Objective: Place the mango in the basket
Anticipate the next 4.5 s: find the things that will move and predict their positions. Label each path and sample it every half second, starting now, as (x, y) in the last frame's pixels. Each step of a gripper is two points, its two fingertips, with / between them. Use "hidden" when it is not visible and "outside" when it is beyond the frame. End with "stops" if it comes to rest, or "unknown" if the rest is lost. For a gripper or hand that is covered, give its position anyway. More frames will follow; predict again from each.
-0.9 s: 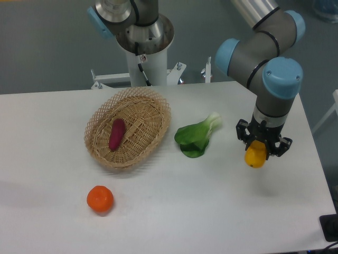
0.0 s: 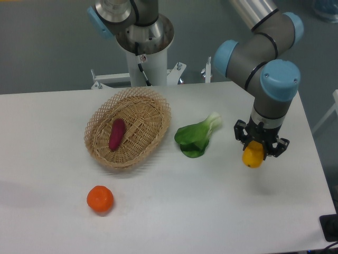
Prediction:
yellow mango: (255, 150) (221, 145) (188, 140) (160, 128) (138, 119) (129, 115) (134, 116) (138, 117) stops
gripper: (264, 157)/(247, 149) (226, 152)/(212, 143) (193, 149)/(180, 138) (158, 141)/(148, 130) (137, 128)/(129, 116) (130, 123)/(122, 111) (128, 125)/(116, 104) (131, 130)/(118, 110) (182, 154)/(163, 135) (236, 159)/(212, 142)

